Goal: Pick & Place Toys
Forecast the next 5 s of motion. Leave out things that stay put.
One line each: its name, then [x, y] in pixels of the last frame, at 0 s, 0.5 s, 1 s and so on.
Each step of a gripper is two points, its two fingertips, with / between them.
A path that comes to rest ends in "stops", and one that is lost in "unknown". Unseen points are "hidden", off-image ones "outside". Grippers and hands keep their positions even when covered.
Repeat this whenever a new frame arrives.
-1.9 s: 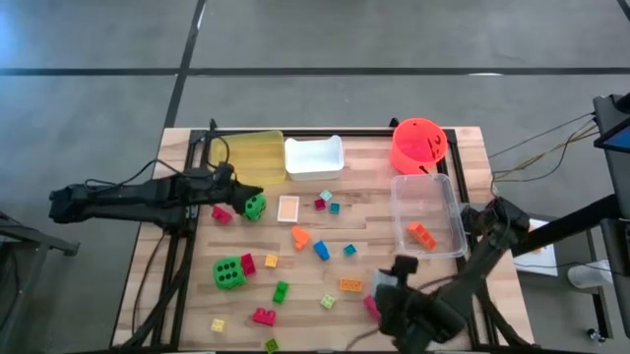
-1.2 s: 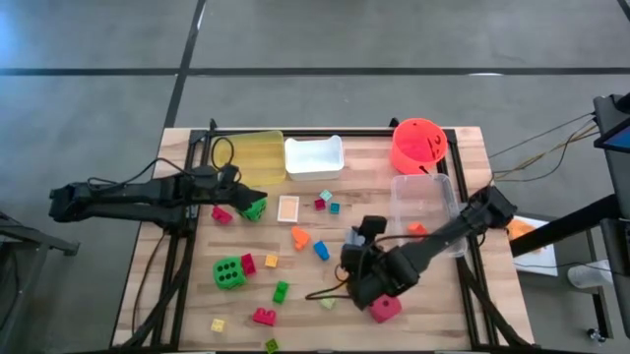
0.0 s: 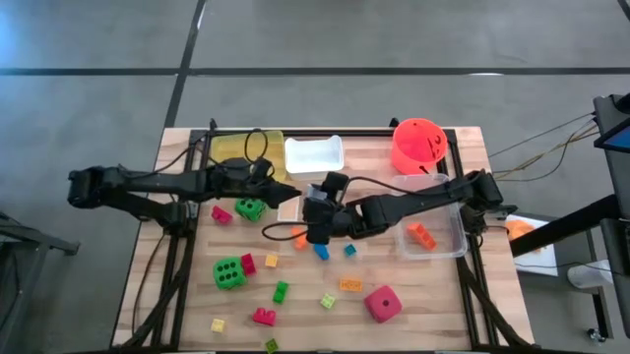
blue card deck: [317, 197] [310, 193] [305, 193] [303, 188] [300, 183] [301, 170] [303, 155] hidden hidden hidden hidden
robot's left gripper: [296, 190]/[301, 194] [299, 189]/[304, 194] [300, 190]/[304, 193] [301, 193]/[302, 194] [295, 186]/[296, 188] [290, 159]/[292, 159] [299, 155]/[301, 156] [309, 150]/[311, 151] [312, 155]/[314, 156] [308, 160]/[310, 160] [304, 159]/[307, 160]
robot's right gripper: [306, 206]/[312, 187] [298, 203]/[305, 184] [295, 203]/[301, 184] [292, 207]/[301, 181] [302, 201]/[314, 176] [325, 213]/[342, 189] [343, 229]/[361, 204] [368, 230]/[388, 206] stops

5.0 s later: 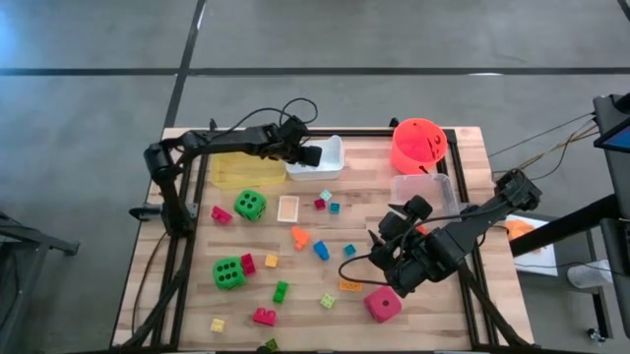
robot's left gripper: [304, 159]/[307, 160] [299, 162]/[306, 163] [299, 160]/[307, 162] [299, 160]/[306, 161] [290, 162]/[297, 165] [258, 176]/[265, 183] [233, 177]/[248, 189] [234, 194]/[252, 203] [239, 197]/[256, 204] [239, 197]/[256, 203] [247, 204]/[262, 208]

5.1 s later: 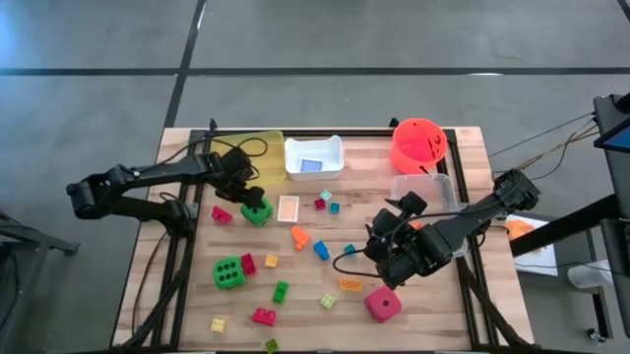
large green die: [257, 210] [260, 210] [264, 207] [267, 193] [255, 170] [237, 156] [230, 160] [229, 163] hidden hidden hidden
robot's left gripper: [249, 204]/[263, 209] [255, 204]/[260, 206] [258, 203]/[263, 204] [262, 188]/[266, 190] [249, 161]/[253, 161] [221, 148]/[226, 149] [226, 151]/[231, 155] [232, 154]/[234, 159] [234, 160]/[236, 165] [231, 167]/[233, 171] [232, 166]/[236, 177]

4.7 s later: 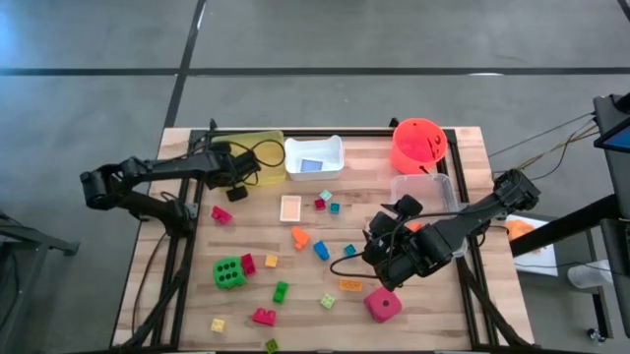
robot's left gripper: [233, 167]/[235, 172] [232, 165]/[237, 178] [231, 160]/[237, 176] [218, 173]/[231, 186] [225, 199]/[231, 211] [213, 215]/[225, 220] [210, 213]/[223, 211] [218, 215]/[230, 210] [216, 221]/[226, 214] [222, 223]/[231, 217] [225, 221]/[233, 217]
robot's right gripper: [364, 230]/[381, 206] [364, 230]/[381, 207] [364, 230]/[381, 207] [364, 231]/[381, 207] [363, 231]/[380, 207] [360, 234]/[376, 209] [355, 237]/[370, 211] [357, 244]/[370, 217] [358, 252]/[371, 225] [358, 257]/[369, 229] [358, 261]/[369, 233]

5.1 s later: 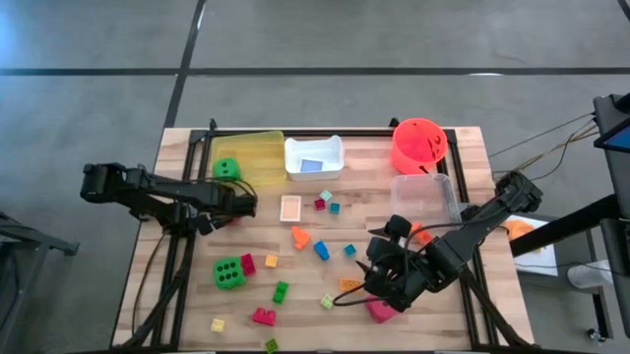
pink toy brick: [232, 213] [269, 206] [296, 231] [303, 229] [307, 204] [313, 203] [320, 202] [321, 199] [320, 200] [333, 202] [346, 204]
robot's left gripper: [230, 220]/[238, 216] [268, 213]/[276, 216] [300, 239]/[301, 245] [305, 231]/[305, 240] [307, 206]/[310, 213] [314, 206]/[316, 214] [319, 207]/[322, 215] [322, 204]/[325, 212] [319, 200]/[327, 218] [310, 198]/[318, 218] [295, 196]/[303, 215]
robot's right gripper: [358, 261]/[369, 233] [357, 249]/[368, 222] [336, 255]/[340, 227] [315, 237]/[325, 209] [317, 212]/[331, 187] [317, 203]/[331, 177] [318, 198]/[331, 174] [323, 190]/[325, 186] [324, 189]/[324, 189] [324, 194]/[324, 194] [345, 191]/[345, 191]

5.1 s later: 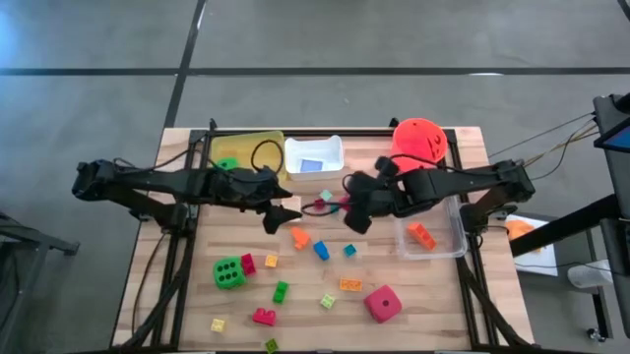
pink toy brick: [348, 205] [379, 217] hidden hidden hidden [411, 226] [408, 228] [408, 227] hidden hidden hidden
robot's left gripper: [292, 196]/[300, 214] [278, 196]/[284, 216] stops
robot's right gripper: [356, 190]/[356, 190] [388, 210]/[388, 210] [403, 204]/[403, 204] [428, 206]/[428, 206] [431, 223]/[431, 223] [428, 229]/[428, 229] [418, 234]/[418, 234] [422, 231]/[422, 231] [418, 219]/[418, 219] [408, 211]/[408, 211] [406, 210]/[406, 210]

